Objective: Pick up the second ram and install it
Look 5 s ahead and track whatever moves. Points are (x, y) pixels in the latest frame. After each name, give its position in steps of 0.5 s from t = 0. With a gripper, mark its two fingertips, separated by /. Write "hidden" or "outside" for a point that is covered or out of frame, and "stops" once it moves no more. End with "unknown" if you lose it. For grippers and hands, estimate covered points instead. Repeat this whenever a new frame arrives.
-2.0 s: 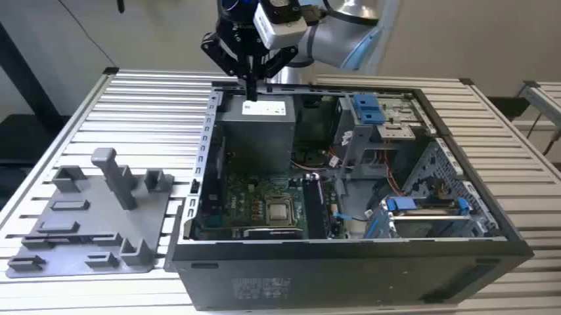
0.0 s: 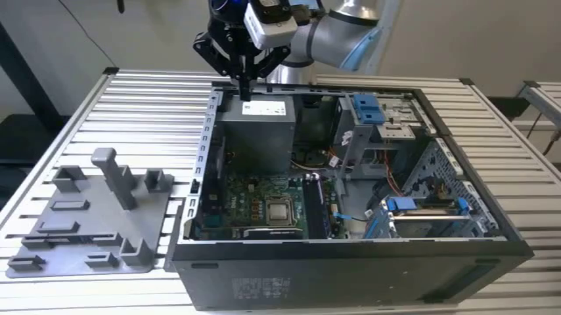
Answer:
gripper: (246, 97)/(245, 97) (242, 97)/(242, 97) (240, 97)/(239, 97) (236, 97)/(236, 97) (233, 97)/(233, 97) (231, 97)/(230, 97) (229, 97)/(228, 97) (227, 98)/(227, 98) (225, 98)/(225, 98) stops

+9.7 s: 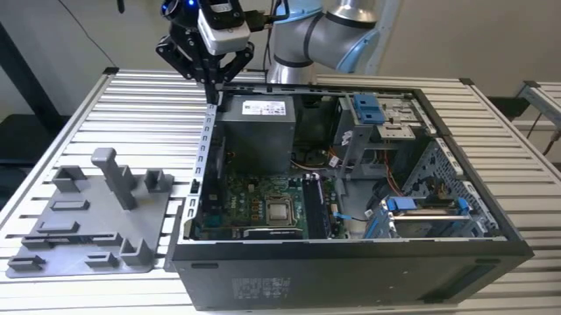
gripper: (213, 101)/(213, 101) (210, 100)/(209, 100) (205, 101)/(205, 101) (199, 101)/(198, 101) (194, 101)/(193, 101) (191, 101)/(190, 101) (188, 101)/(187, 101) (182, 101)/(181, 101) (176, 101)/(176, 101) (172, 101)/(172, 101) (170, 102)/(169, 102)

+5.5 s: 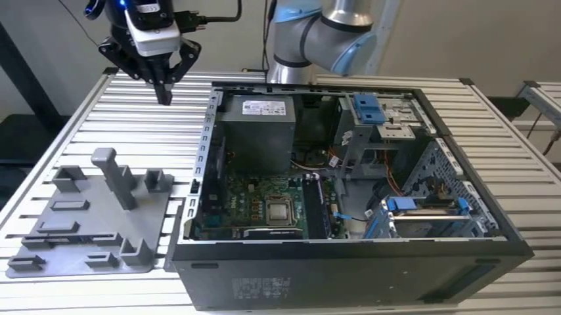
gripper: (166, 102)/(166, 102) (158, 102)/(158, 102) (149, 102)/(148, 102) (140, 102)/(140, 102) (133, 102)/(132, 102) (126, 102)/(126, 102) (119, 102)/(118, 102) (112, 102)/(112, 102) (108, 102)/(108, 102) (102, 103)/(102, 103) (90, 103)/(89, 103)

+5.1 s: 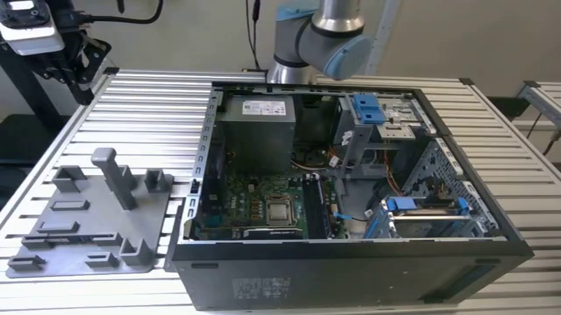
gripper: (87, 103)/(86, 103) (71, 102)/(71, 102) (57, 103)/(57, 102) (48, 103)/(48, 103) (48, 103)/(48, 103) (47, 105)/(46, 105) (43, 110)/(42, 110) (39, 115)/(39, 115) (35, 121)/(34, 121) (30, 127)/(30, 127) (26, 133)/(25, 133)

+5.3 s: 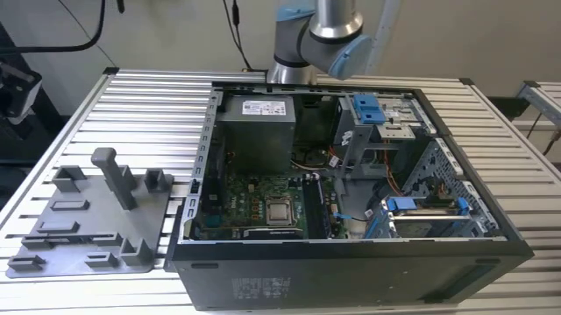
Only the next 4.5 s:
gripper: (23, 137)/(22, 137) (19, 142)/(18, 141) (15, 147)/(14, 147) (9, 155)/(8, 155) (8, 161)/(8, 161) stops

